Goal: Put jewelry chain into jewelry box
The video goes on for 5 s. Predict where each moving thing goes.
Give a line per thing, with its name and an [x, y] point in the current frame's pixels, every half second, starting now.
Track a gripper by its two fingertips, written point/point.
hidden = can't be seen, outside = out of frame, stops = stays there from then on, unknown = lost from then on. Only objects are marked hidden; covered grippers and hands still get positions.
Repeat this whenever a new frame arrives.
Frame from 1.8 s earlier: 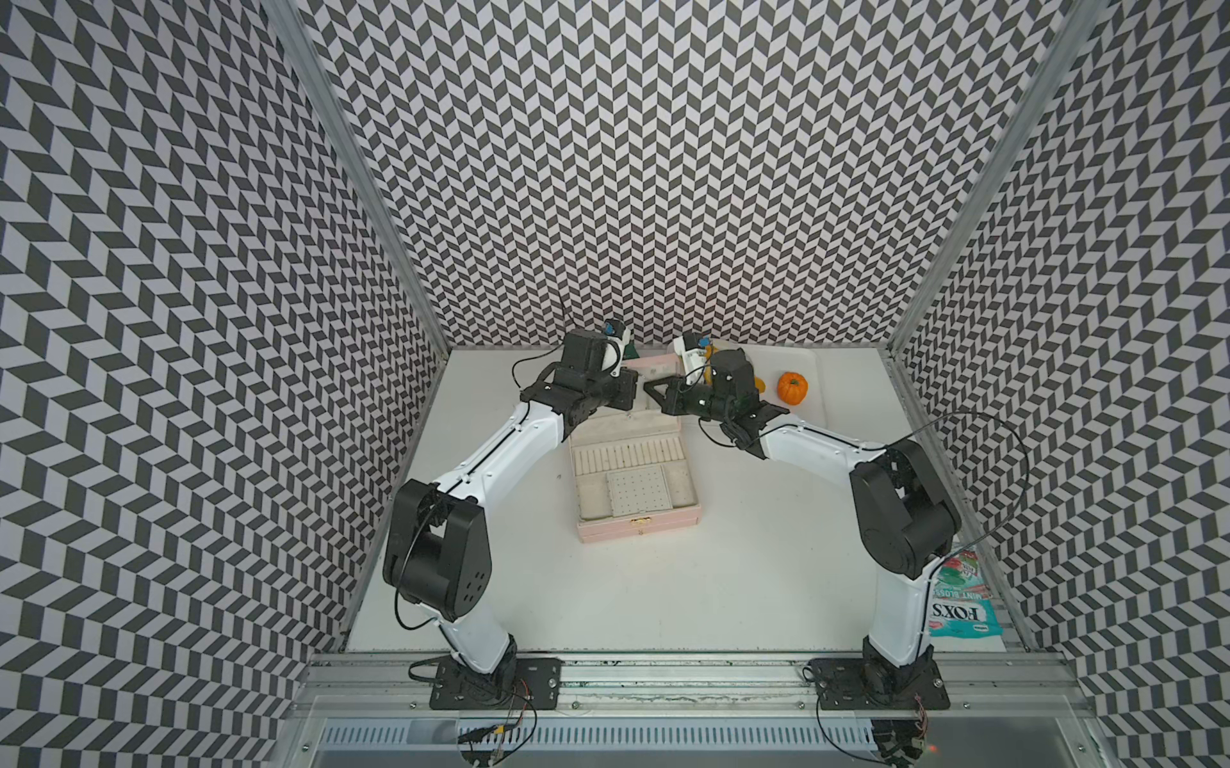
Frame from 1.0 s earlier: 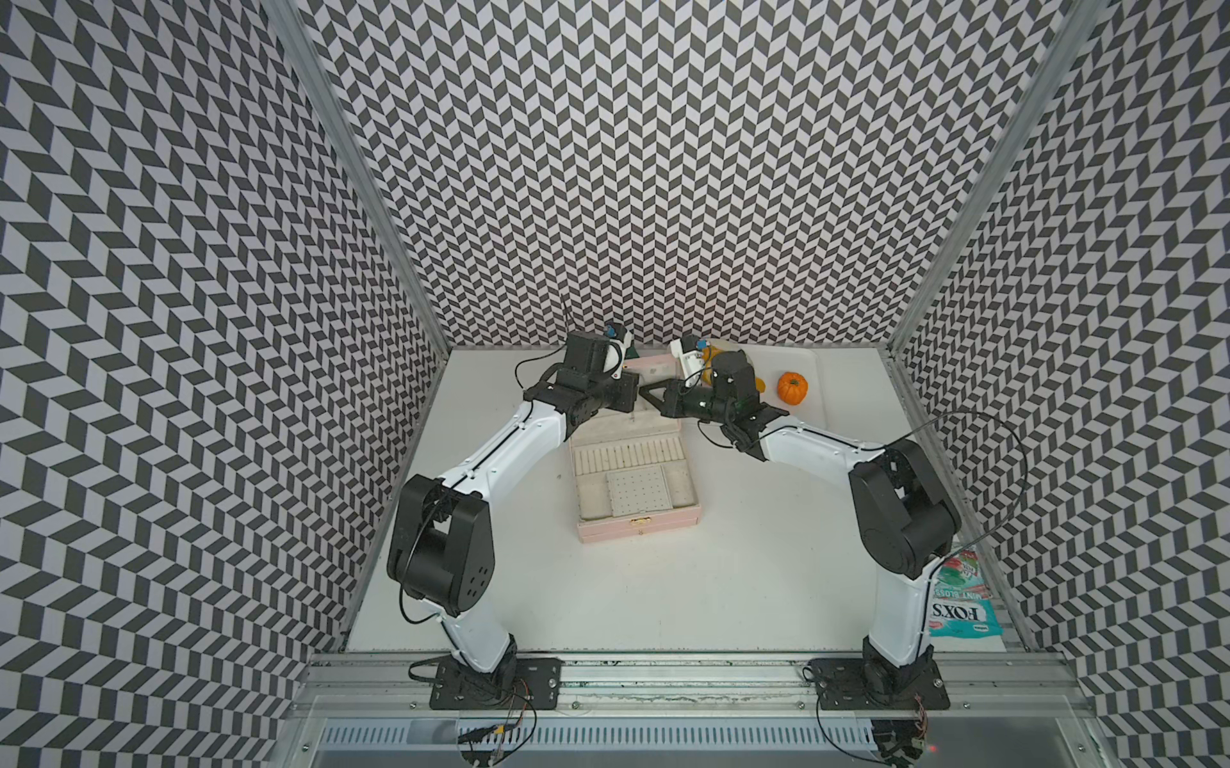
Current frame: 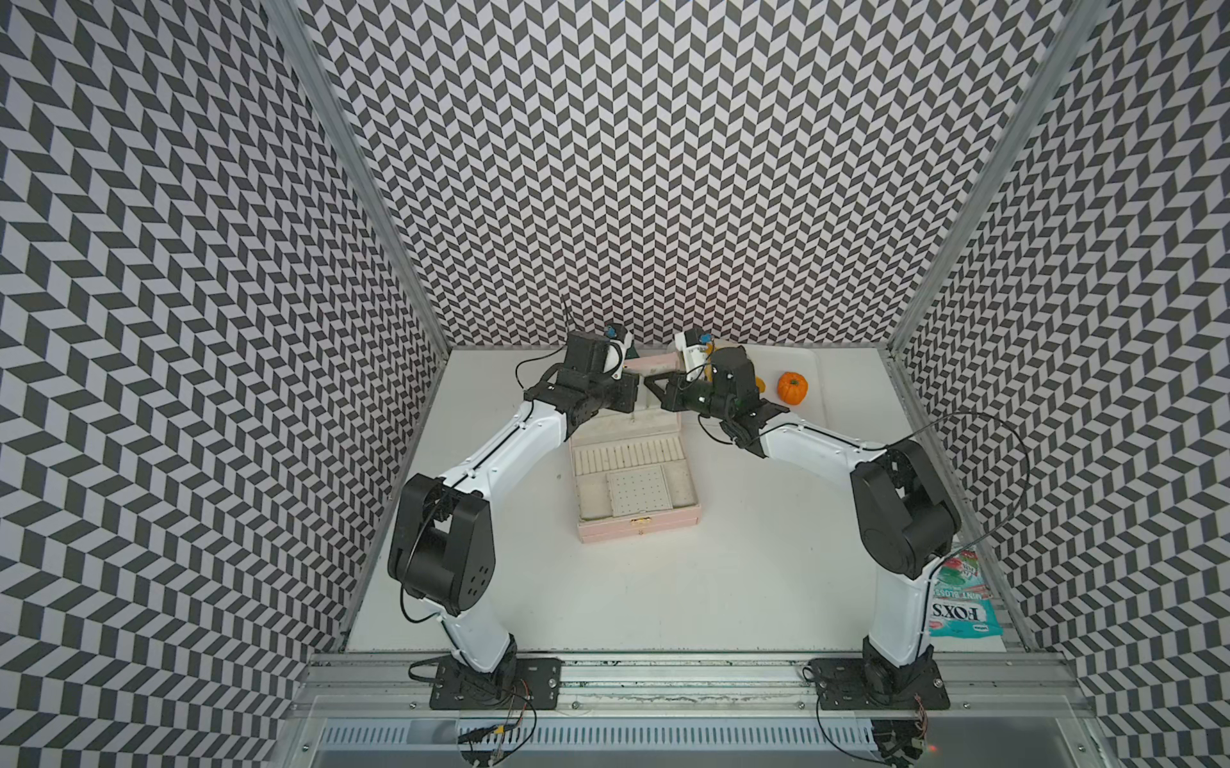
robot's left gripper: [633, 383]/[635, 384] [633, 384]/[635, 384] [634, 384]/[636, 384] [628, 385]/[639, 387] [618, 382]/[632, 385] [595, 394]/[617, 398] [563, 440]/[611, 445] stops
robot's right gripper: [647, 379]/[647, 379] [646, 379]/[647, 379] [648, 388]/[649, 388] [649, 393]/[649, 393] [646, 394]/[651, 394] [653, 396]/[665, 394] [647, 370]/[669, 345] [640, 378]/[656, 343] [640, 378]/[652, 345] [640, 379]/[650, 352] [638, 373]/[646, 354]

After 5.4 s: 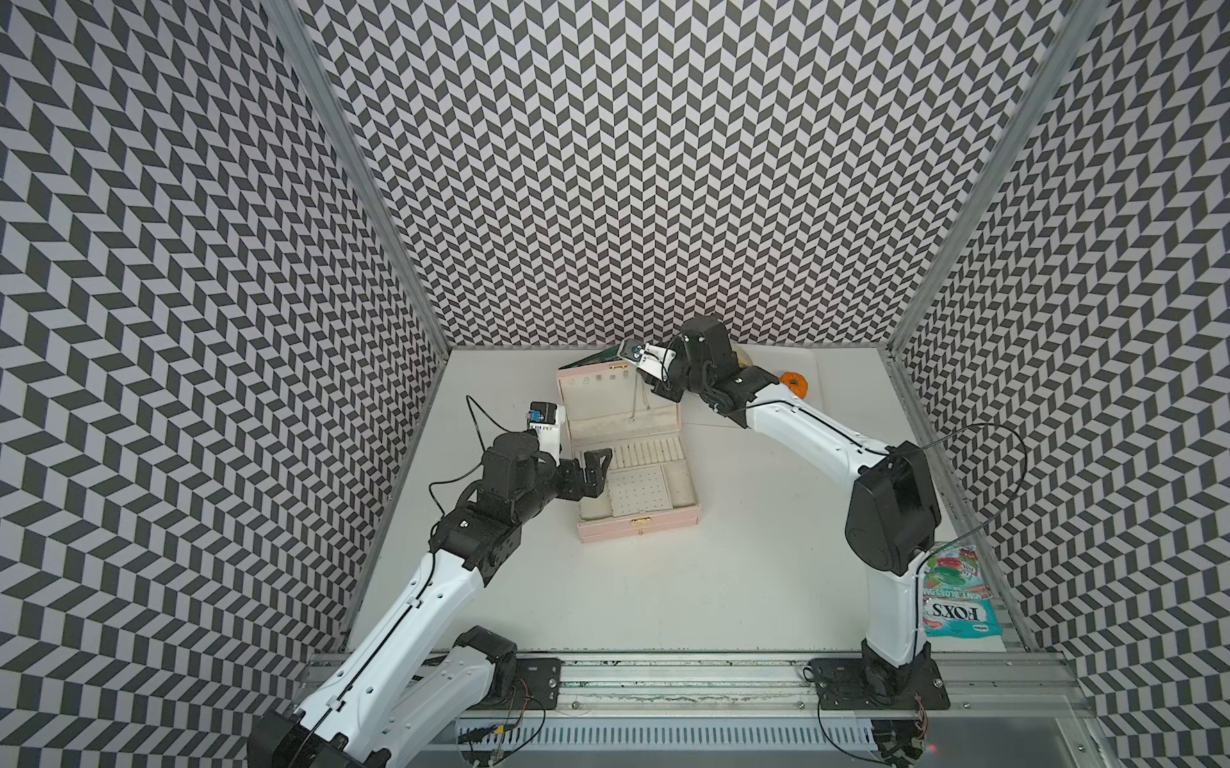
robot's right gripper: [638, 370]/[643, 354] [639, 370]/[646, 352] [663, 372]/[681, 359] [656, 419]/[667, 425] [653, 415]/[659, 423] [650, 404]/[655, 412] [652, 404]/[655, 412] [655, 405]/[659, 414] [658, 409]/[658, 411] [661, 412]/[662, 412] [662, 399]/[667, 409]

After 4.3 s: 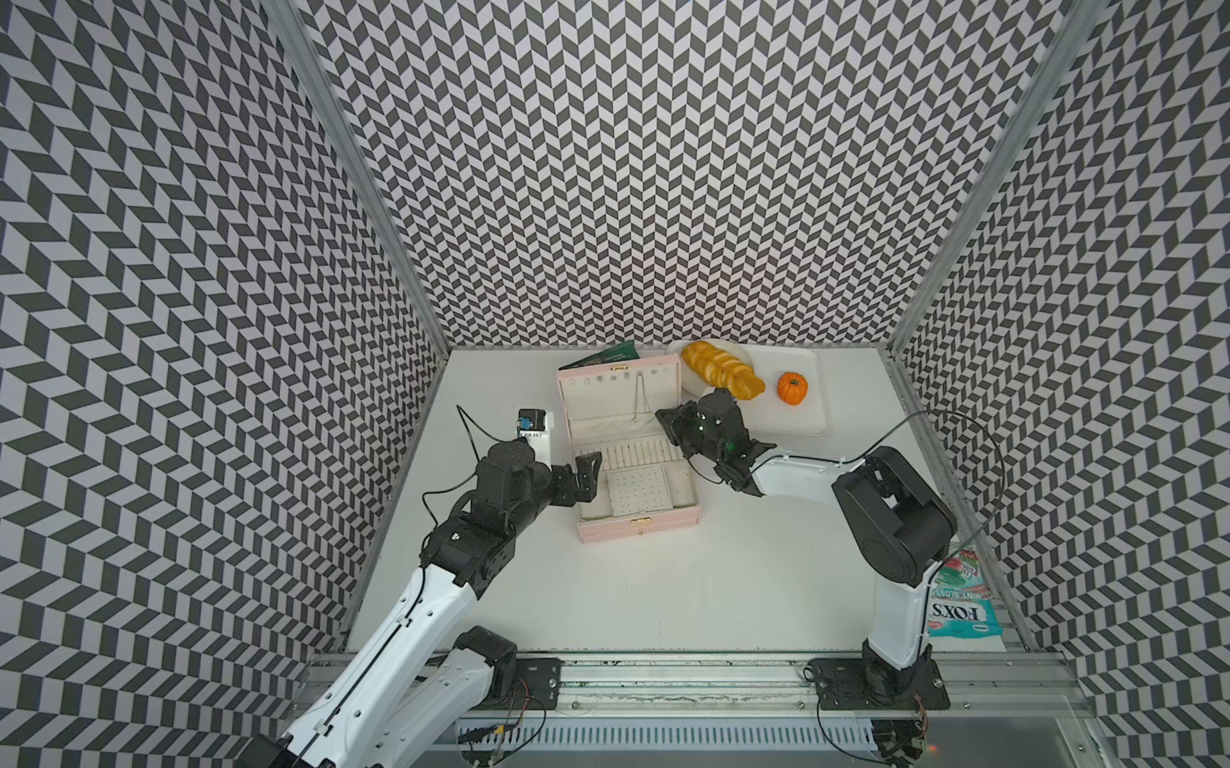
robot's left gripper: [549, 454]/[599, 456] [549, 454]/[599, 456] [548, 452]/[598, 453] [511, 446]/[564, 435] [471, 456]/[520, 440] [483, 445]/[531, 437] stops
robot's right gripper: [660, 411]/[660, 411] [663, 412]/[664, 414] [670, 384]/[683, 396] [739, 410]/[783, 416] [812, 438]/[866, 449] [817, 436]/[869, 444] [811, 436]/[861, 438] [810, 436]/[859, 438] [793, 444]/[838, 434] [807, 438]/[854, 436] [811, 437]/[859, 438]

